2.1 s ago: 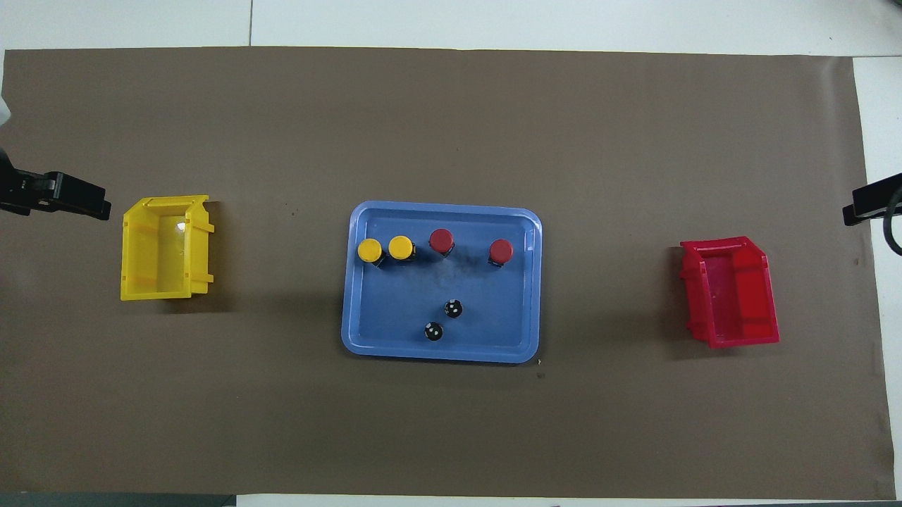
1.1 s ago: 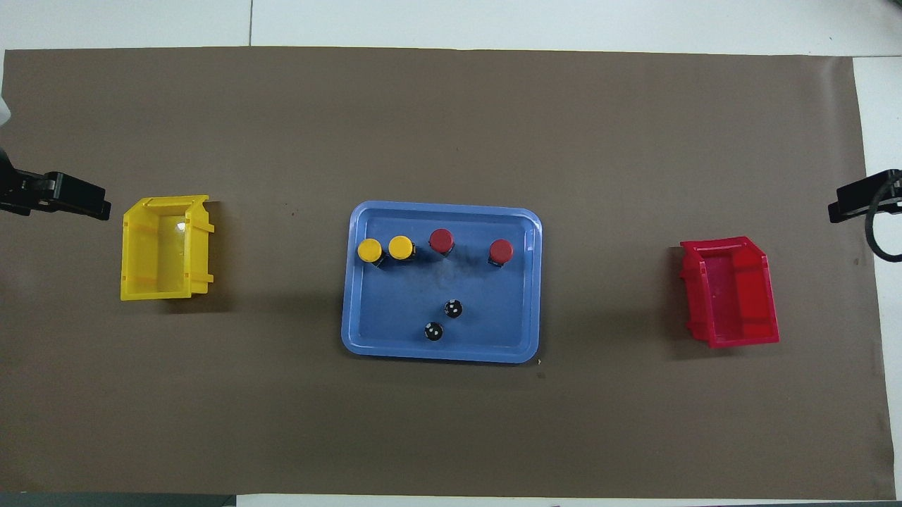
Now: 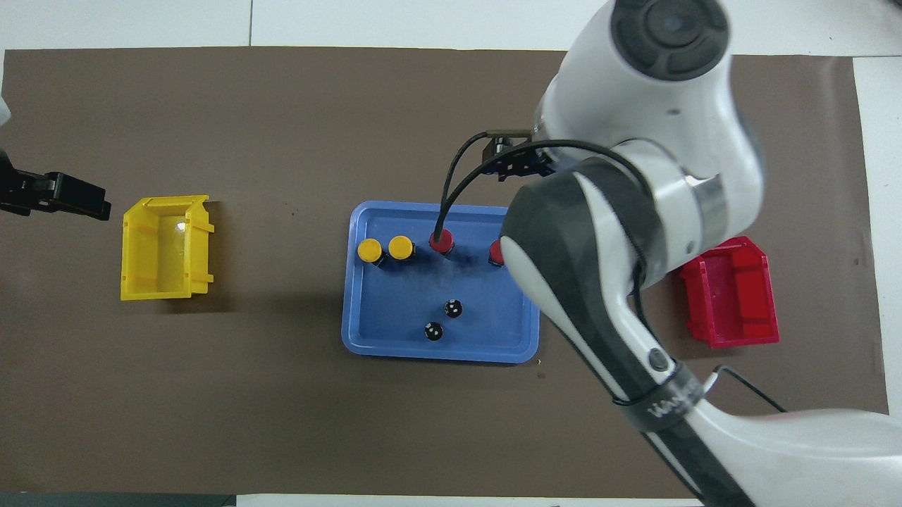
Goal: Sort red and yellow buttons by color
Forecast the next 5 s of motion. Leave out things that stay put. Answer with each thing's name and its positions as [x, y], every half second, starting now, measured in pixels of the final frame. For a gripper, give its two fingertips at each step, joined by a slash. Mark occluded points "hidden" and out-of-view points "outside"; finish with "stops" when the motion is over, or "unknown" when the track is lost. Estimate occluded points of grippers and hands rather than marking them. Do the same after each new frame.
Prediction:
red push button: [500, 252] [500, 252] hidden hidden hidden [660, 229] [742, 275] [736, 297] [733, 305] stops
robot's left gripper: [100, 210]/[24, 207] [100, 211]/[25, 207] [102, 212]/[27, 210] [105, 217]/[30, 215] [123, 206]/[51, 205] [338, 226]/[281, 234] [366, 236]/[328, 243] [381, 246]/[344, 253] [381, 247]/[346, 253] [382, 241]/[349, 248] [376, 243]/[354, 248]
robot's right gripper: [569, 176]/[503, 173] [525, 233]/[471, 231] [524, 248]/[479, 246] [517, 251]/[485, 250] [530, 226]/[507, 224] [730, 231]/[702, 235] [761, 278]/[737, 284] [760, 292]/[737, 299] [750, 301]/[728, 307] [748, 305]/[726, 312] [762, 292]/[733, 300]

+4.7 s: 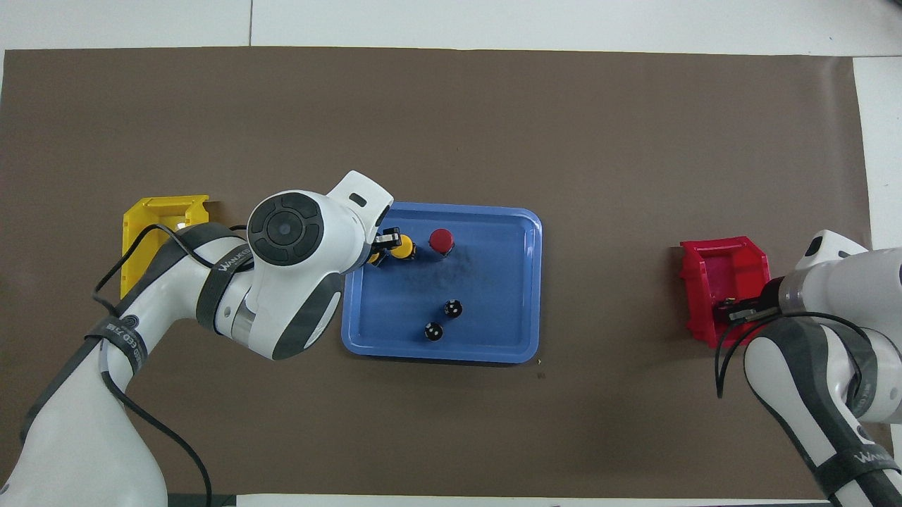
red push button: [441, 241] [441, 241] [441, 241] [441, 241] [441, 241] hidden hidden hidden hidden [627, 194] [741, 235]
yellow push button: [369, 252] [366, 258] [198, 232] [135, 232] [154, 254] [161, 266] [162, 268] [162, 268] [162, 268] hidden hidden
robot's left gripper: [377, 243]/[354, 247] [371, 246]/[348, 251] [204, 210]/[175, 214] [130, 213]/[104, 215] [155, 246]/[131, 248] [168, 258]/[137, 260] [149, 245]/[107, 248] [78, 227]/[4, 229] [92, 231]/[19, 227] [291, 219]/[226, 223] [402, 226]/[348, 227]
robot's right gripper: [750, 304]/[726, 310] [773, 279]/[741, 288] [745, 226]/[700, 235] [498, 209]/[452, 209] [466, 215]/[424, 214] [465, 228]/[427, 228] [457, 238]/[420, 239] [456, 243]/[422, 243] [460, 226]/[437, 226] [626, 192]/[598, 193] [763, 232]/[739, 237]

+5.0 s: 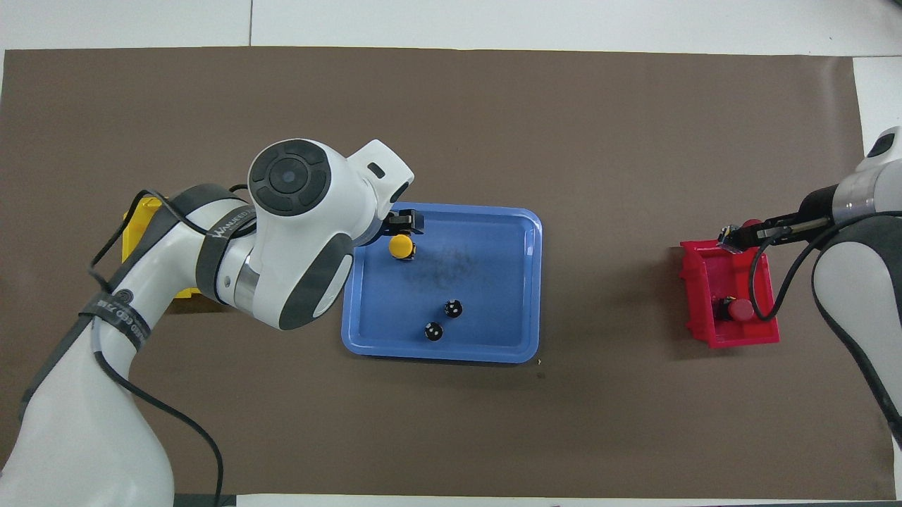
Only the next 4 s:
red push button: [741, 235] [747, 248] [728, 264] [725, 273] stops
yellow push button: [402, 248] [402, 248] [403, 249] [342, 239] [231, 224] [148, 214] [162, 218] stops
robot's left gripper: [402, 226]/[348, 227] [425, 243]/[374, 244] [412, 241]/[390, 243] [307, 218]/[281, 219] [142, 199]/[116, 202] [154, 207]/[130, 210] [167, 211]/[144, 214] [162, 206]/[128, 211] [125, 192]/[56, 191]
robot's right gripper: [763, 232]/[739, 237] [765, 249]/[742, 255] [749, 260]/[727, 265] [739, 269]/[718, 274] [737, 272]/[716, 277] [746, 267]/[718, 275] [790, 232]/[749, 242] [887, 211]/[817, 219] outside/[861, 208]

